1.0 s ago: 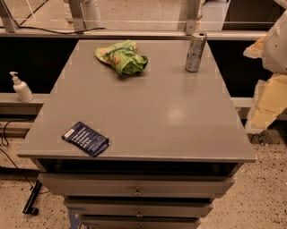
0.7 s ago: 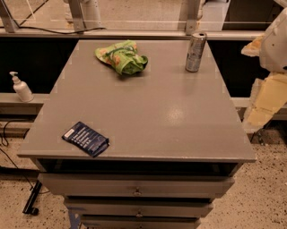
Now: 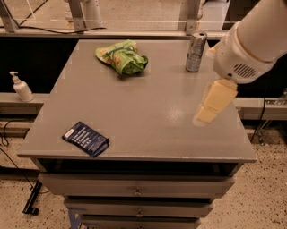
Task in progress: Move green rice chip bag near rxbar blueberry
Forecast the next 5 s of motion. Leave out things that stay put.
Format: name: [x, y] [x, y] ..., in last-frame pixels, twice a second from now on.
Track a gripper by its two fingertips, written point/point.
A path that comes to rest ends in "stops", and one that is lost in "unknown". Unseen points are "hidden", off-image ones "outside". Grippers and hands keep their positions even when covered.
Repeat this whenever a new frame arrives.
green rice chip bag: [122, 57] [122, 57] [122, 57] [122, 57] [122, 57] [122, 57] [122, 57] [122, 56] [123, 57] [123, 62] [115, 78]
robot gripper: [196, 123]/[207, 53] [169, 112]/[188, 50] [169, 112]/[188, 49] [150, 99]/[174, 45] [123, 82]/[147, 40] [112, 78]/[135, 43] [112, 74]/[131, 49] [115, 71]/[128, 54] [118, 70]/[127, 58] [121, 72]/[129, 59] [120, 88]/[127, 70]

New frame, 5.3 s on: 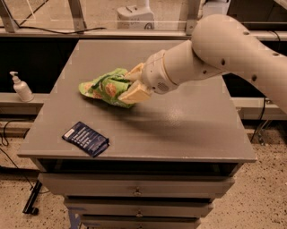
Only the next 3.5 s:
green rice chip bag: [110, 88] [99, 100] [92, 106] [97, 104] [102, 105] [105, 106] stops
robot gripper: [119, 98]/[125, 77] [114, 113]/[116, 90] [110, 123]/[110, 99] [113, 119]/[114, 95] [119, 125]/[117, 85] [131, 131]/[131, 72] [155, 126]/[166, 63] [170, 123]/[189, 57]

